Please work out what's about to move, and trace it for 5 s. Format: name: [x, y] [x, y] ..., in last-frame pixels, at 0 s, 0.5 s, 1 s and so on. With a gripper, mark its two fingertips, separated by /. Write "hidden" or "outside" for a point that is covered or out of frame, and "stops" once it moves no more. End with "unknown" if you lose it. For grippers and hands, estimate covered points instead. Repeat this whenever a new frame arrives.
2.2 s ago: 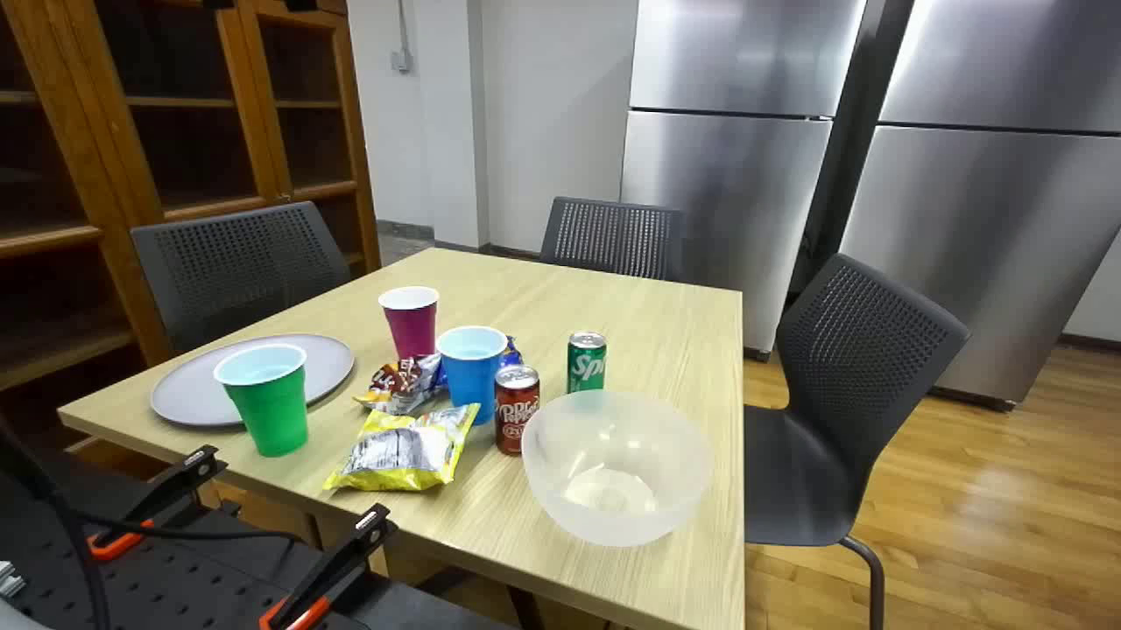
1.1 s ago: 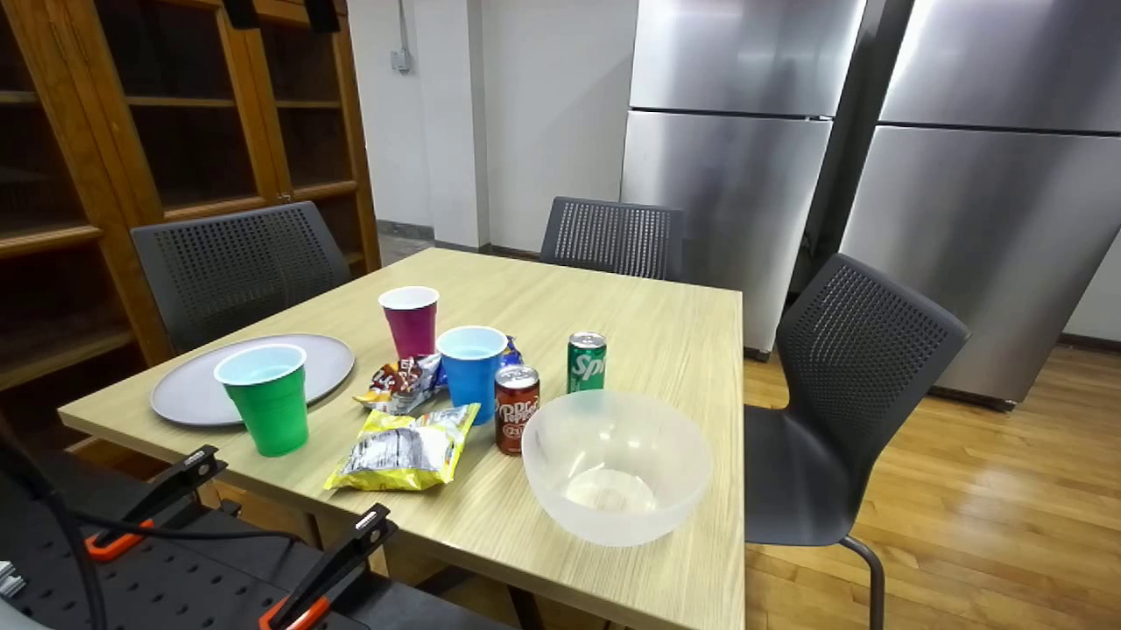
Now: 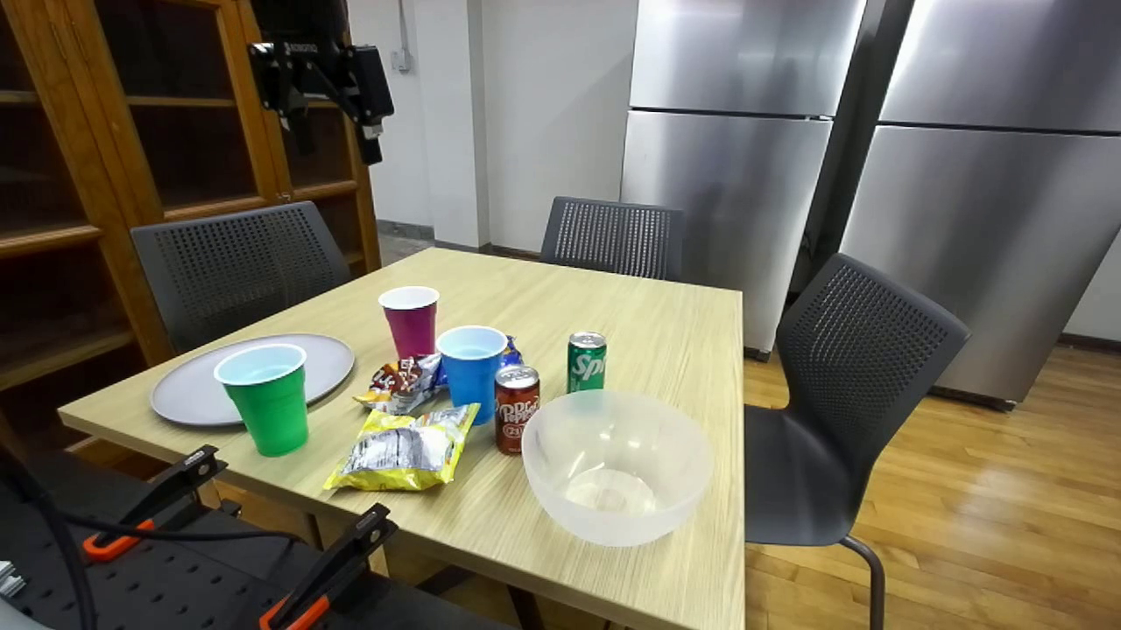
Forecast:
gripper: [374, 161]/[310, 155] [378, 167]/[318, 161] [380, 167]/[320, 161] [392, 191]/[335, 184] [410, 214]/[360, 207] [424, 233]/[380, 227] [435, 259]/[394, 253] [439, 287]/[398, 281] [442, 305]/[401, 301] [441, 314]/[412, 310] [427, 312]/[421, 312]

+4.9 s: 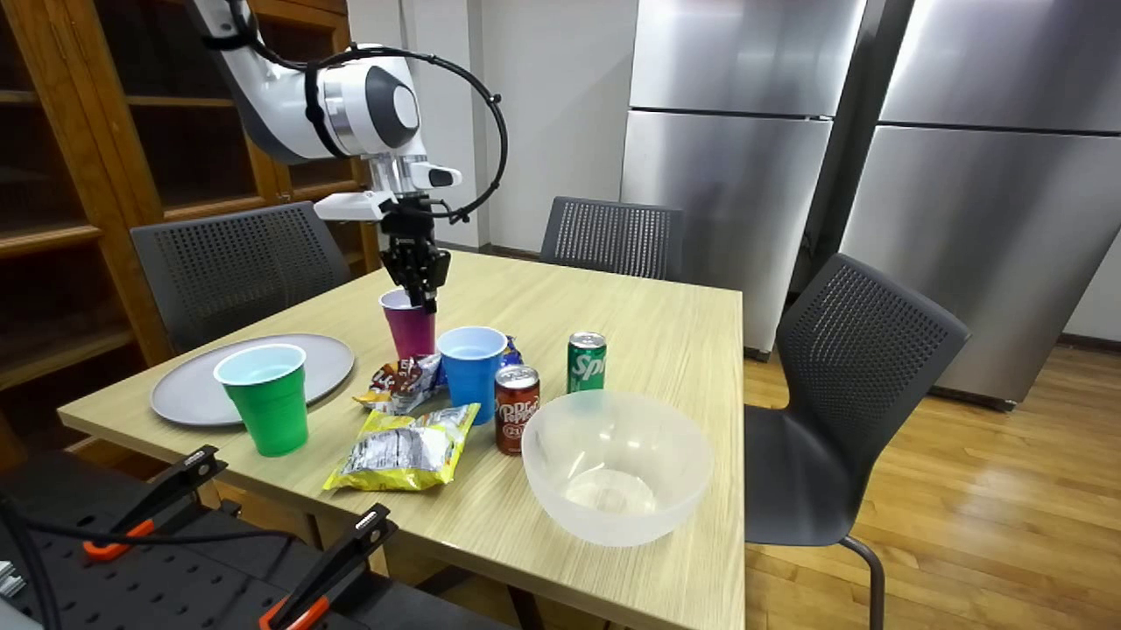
magenta plastic cup: [412, 326] [407, 326] [409, 322] [402, 308] [368, 299] [320, 299] [271, 299] [253, 306] [247, 315] stops
gripper: [431, 313]/[419, 312] [423, 306]/[420, 305] [421, 299]/[418, 299] [411, 280]/[408, 279] [375, 263]/[372, 262] [317, 261]/[314, 261] [270, 266]/[268, 266] [254, 274]/[252, 274] [248, 281]/[246, 281] [248, 287]/[246, 287] [252, 290]/[250, 290]

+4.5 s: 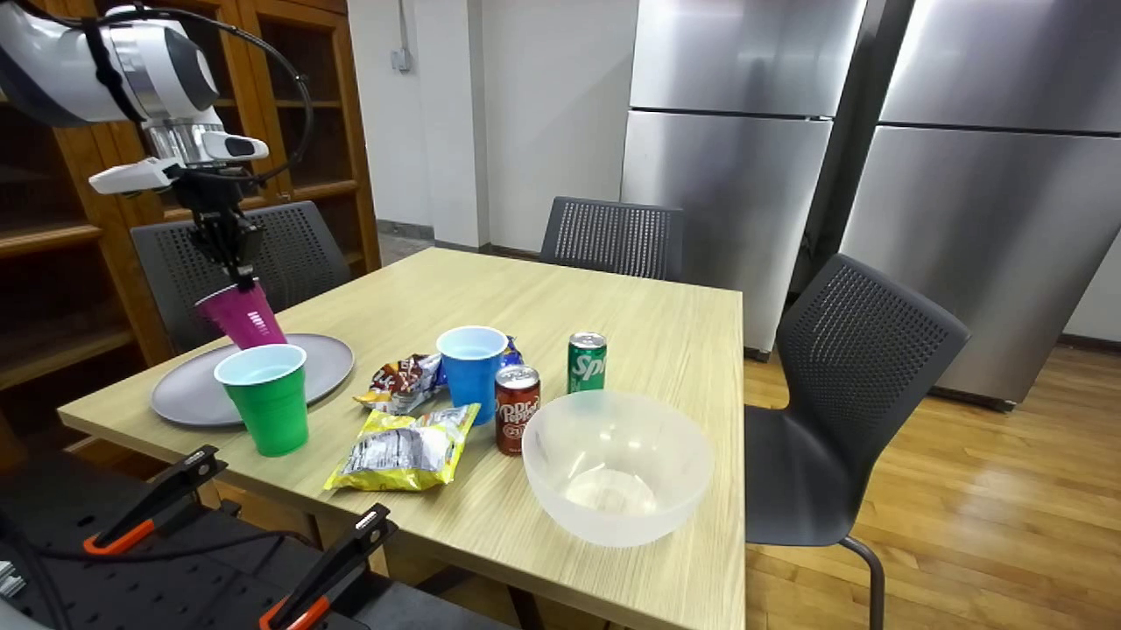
magenta plastic cup: [245, 322] [249, 323] [252, 324] [256, 326] [260, 327] stops
gripper: [249, 288]/[246, 288] [252, 290]/[250, 290] [260, 291]/[258, 292] [266, 293]/[263, 293] [272, 295]/[265, 295] [285, 295]/[255, 298] [288, 287]/[248, 292] [287, 258]/[249, 261] [273, 267]/[235, 269] [231, 306]/[198, 302] [222, 337]/[195, 330]

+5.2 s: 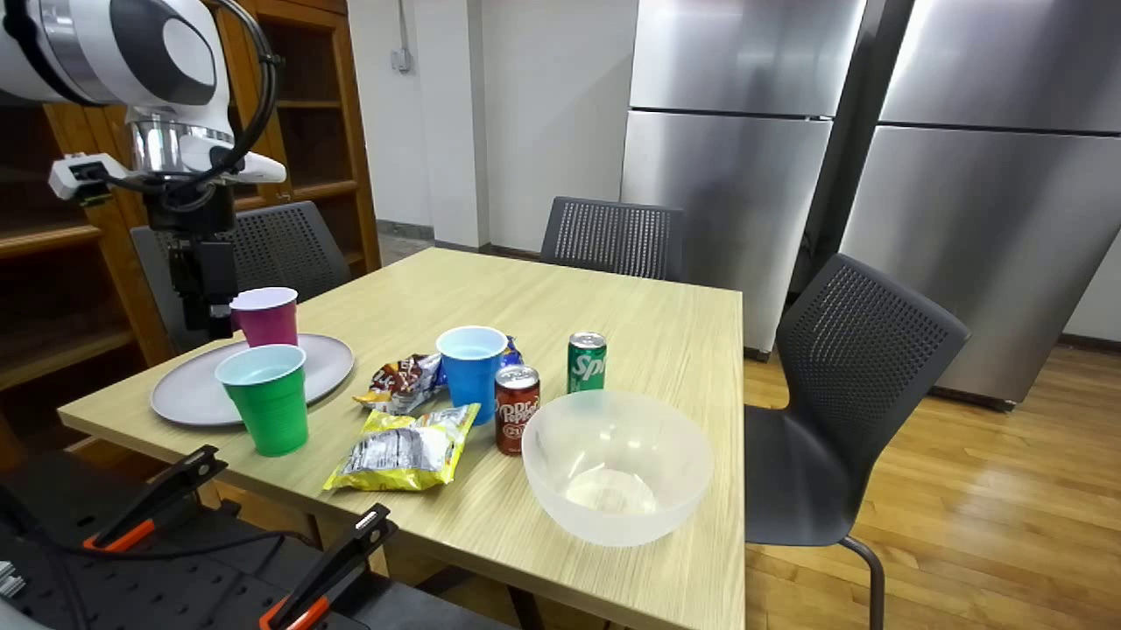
green plastic cup: [268, 399] [268, 399] [268, 399] [268, 399] [268, 399] [267, 399] [263, 395] [252, 380] [236, 366] [220, 364] [204, 362]
gripper: [224, 336]/[198, 328] [231, 336]/[203, 329] [251, 342]/[221, 334] [258, 360]/[229, 352] [259, 378]/[238, 370] [253, 381]/[248, 379] [249, 378]/[249, 377] [240, 360]/[239, 360] [220, 348]/[219, 348] [193, 340]/[192, 340] [173, 342]/[172, 342]

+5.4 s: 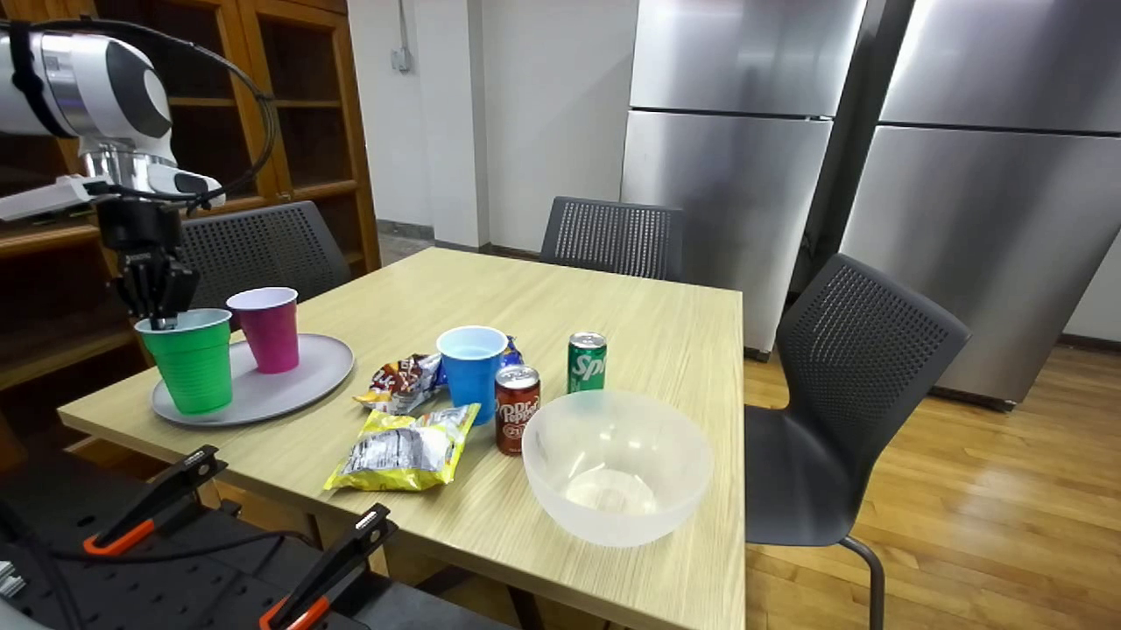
gripper: [168, 346]/[166, 346] [162, 348]/[161, 349] [162, 347]/[160, 347] [170, 344]/[169, 344] [176, 340]/[175, 340] [189, 339]/[161, 342] [199, 325]/[145, 329] [203, 297]/[147, 299] [239, 276]/[184, 274] [298, 264]/[244, 256] [350, 261]/[299, 250]

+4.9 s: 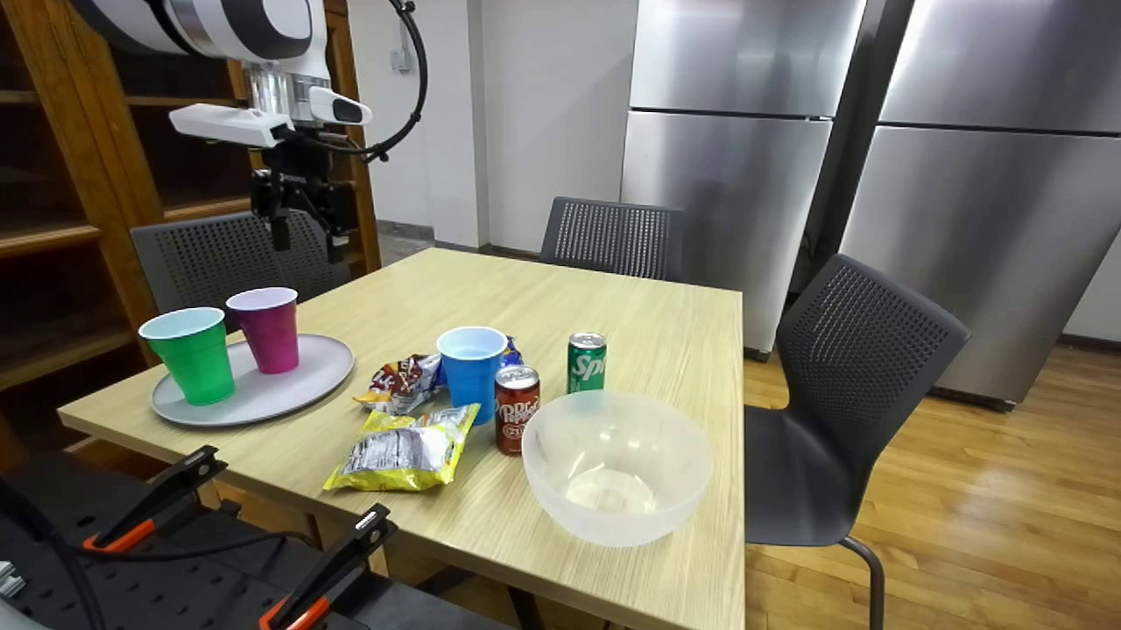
gripper: [336, 261]/[284, 250] [378, 262]/[329, 249] [414, 263]/[367, 248] [432, 272]/[387, 256] [450, 299]/[408, 279] [461, 329]/[423, 307] [466, 351]/[434, 327] [473, 362]/[446, 336] [477, 370]/[457, 343] [480, 377]/[465, 348] [479, 384]/[468, 357]

